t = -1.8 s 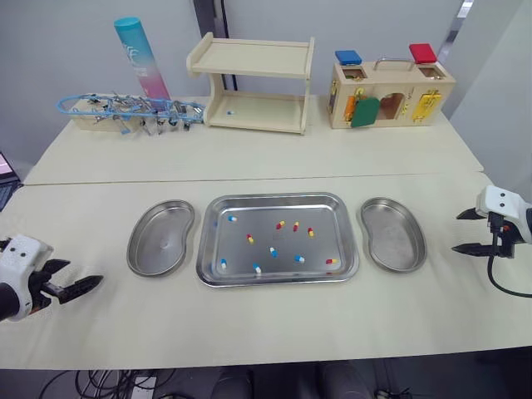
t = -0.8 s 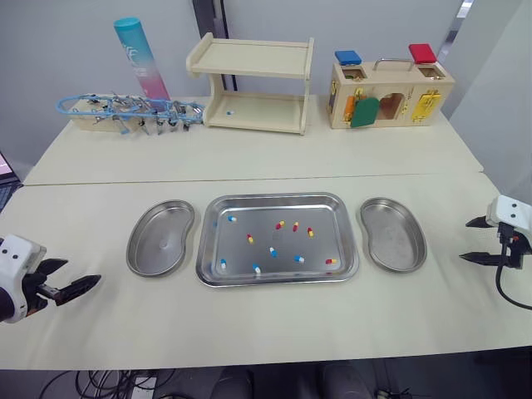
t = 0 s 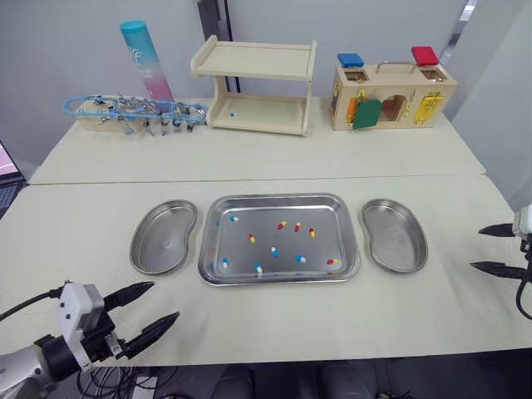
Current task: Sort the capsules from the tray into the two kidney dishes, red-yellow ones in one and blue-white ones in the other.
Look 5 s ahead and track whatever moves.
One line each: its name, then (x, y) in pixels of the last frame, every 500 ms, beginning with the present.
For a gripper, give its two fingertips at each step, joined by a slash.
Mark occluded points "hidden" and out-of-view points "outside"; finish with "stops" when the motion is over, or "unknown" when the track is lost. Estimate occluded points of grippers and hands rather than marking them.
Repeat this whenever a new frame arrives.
blue-white capsule: (224, 263) (227, 262) (229, 260) (226, 261) (224, 261) (223, 262) (221, 263) (271, 244) (321, 226) (362, 216) (389, 220)
left gripper: (155, 283)/(180, 313) (151, 290)/(175, 319) (148, 296)/(171, 325) (154, 285)/(178, 315) (158, 277)/(183, 306) (161, 271)/(186, 298) (163, 264)/(190, 290) (187, 265)/(211, 298) (211, 266)/(231, 305) (229, 265)/(248, 309) (240, 260)/(259, 307)
right gripper: (478, 232)/(470, 263) (377, 238)/(373, 265) (275, 243)/(276, 267) (239, 246)/(239, 269) (231, 250)/(230, 270) (226, 253)/(224, 270) (221, 257)/(219, 271) (271, 239)/(268, 251) (320, 221)/(316, 231) (361, 216)/(357, 224) (390, 231)/(387, 236)

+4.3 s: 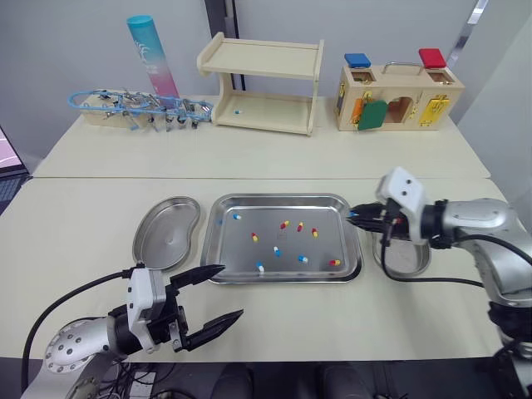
blue-white capsule: (351, 214) (378, 218) (405, 222) (402, 226) (400, 227) (398, 226) (396, 224) hidden (396, 225) stops
left gripper: (225, 267)/(244, 310) (236, 262)/(255, 308) (246, 257)/(266, 306) (155, 237)/(185, 268) (93, 244)/(128, 266) (71, 263)/(106, 284) (125, 260)/(156, 285) (153, 251)/(185, 277) (148, 254)/(180, 279) (160, 247)/(193, 273) (173, 239)/(208, 265)
right gripper: (350, 210)/(346, 219) (379, 225)/(375, 231) (407, 239)/(404, 244) (433, 226)/(424, 252) (463, 226)/(451, 260) (473, 229)/(465, 264) (394, 209)/(393, 250) (304, 206)/(296, 241) (267, 208)/(253, 230) (239, 210)/(227, 225) (231, 214)/(224, 226)

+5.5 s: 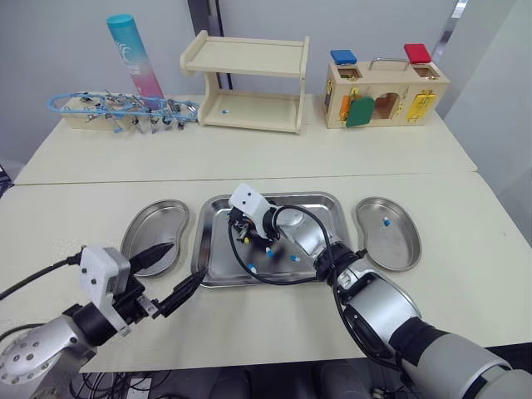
blue-white capsule: (387, 221) (392, 223) hidden (398, 225) stops
blue-white capsule: (228, 219) (242, 214) (310, 220) (388, 236) (406, 248) (407, 260) (407, 260) (407, 259) hidden hidden hidden
blue-white capsule: (252, 268) (256, 267) (260, 266) stops
red-yellow capsule: (246, 239) (250, 237) (255, 236) stops
left gripper: (175, 244)/(208, 267) (175, 248)/(206, 277) (196, 260)/(220, 298) (221, 269)/(239, 316) (214, 257)/(233, 302) (173, 245)/(197, 279) (122, 260)/(151, 287) (87, 272)/(119, 295) (117, 272)/(146, 301) (148, 273)/(173, 306) (173, 274)/(195, 311)
right gripper: (229, 215)/(228, 221) (243, 211)/(242, 217) (311, 219)/(310, 225) (391, 235)/(388, 241) (417, 233)/(410, 249) (434, 222)/(421, 254) (454, 232)/(446, 267) (457, 242)/(452, 277) (388, 244)/(384, 274) (319, 247)/(316, 270) (264, 250)/(260, 268)

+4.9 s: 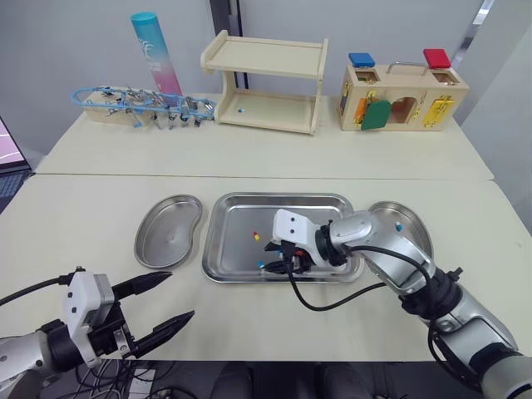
blue-white capsule: (262, 266) (260, 266) (259, 267) (259, 268) (271, 264) (275, 263) stops
left gripper: (172, 273)/(194, 311) (177, 274)/(198, 313) (173, 274)/(195, 313) (176, 274)/(197, 313) (179, 275)/(199, 314) (155, 269)/(180, 303) (125, 262)/(155, 290) (94, 255)/(130, 276) (84, 259)/(121, 279) (80, 267)/(116, 286) (107, 266)/(140, 288)
right gripper: (264, 249)/(261, 268) (261, 252)/(257, 268) (260, 255)/(256, 267) (260, 261)/(255, 269) (269, 252)/(267, 265) (309, 242)/(305, 262) (355, 233)/(349, 261) (401, 225)/(393, 260) (428, 229)/(418, 266) (450, 238)/(440, 274) (426, 231)/(416, 269)

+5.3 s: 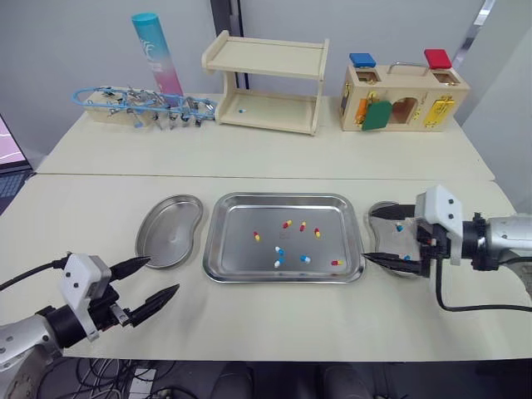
left gripper: (150, 258)/(180, 284) (166, 261)/(195, 287) (168, 248)/(195, 277) (127, 255)/(156, 282) (160, 244)/(183, 267) (213, 226)/(228, 247) (239, 220)/(250, 239) (247, 221)/(257, 240) (254, 222)/(264, 240) (256, 227)/(263, 241) (260, 233)/(265, 240)
right gripper: (370, 214)/(361, 254) (304, 229)/(297, 268) (347, 235)/(343, 280) (413, 238)/(410, 281) (419, 239)/(414, 282) (408, 240)/(402, 284) (398, 239)/(392, 285) (389, 238)/(383, 284) (379, 237)/(373, 283) stops

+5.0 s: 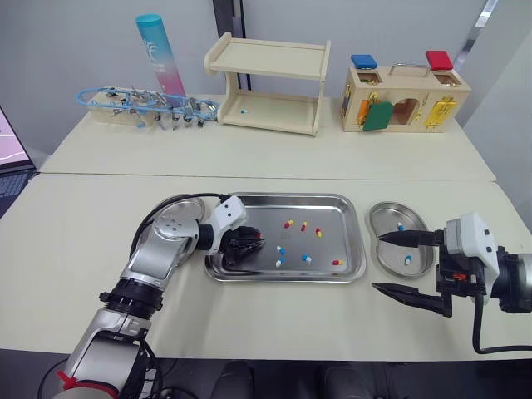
red-yellow capsule: (259, 236) hidden hidden hidden (189, 233) (190, 233) (189, 234) (187, 235) stops
left gripper: (260, 233)/(265, 240) (220, 228)/(226, 235) (180, 224)/(186, 229) (145, 213)/(162, 224) (107, 214)/(139, 230) (43, 275)/(84, 284) (41, 289)/(81, 299) (91, 285)/(122, 307) (142, 272)/(166, 303) (191, 258)/(209, 294) (198, 256)/(216, 293)
right gripper: (377, 238)/(371, 284) (363, 234)/(360, 284) (349, 229)/(349, 284) (344, 227)/(345, 281) (361, 228)/(359, 277) (437, 243)/(426, 279) (466, 250)/(454, 283) (437, 229)/(431, 266) (365, 230)/(368, 263) (286, 238)/(298, 264) (266, 254)/(274, 267)

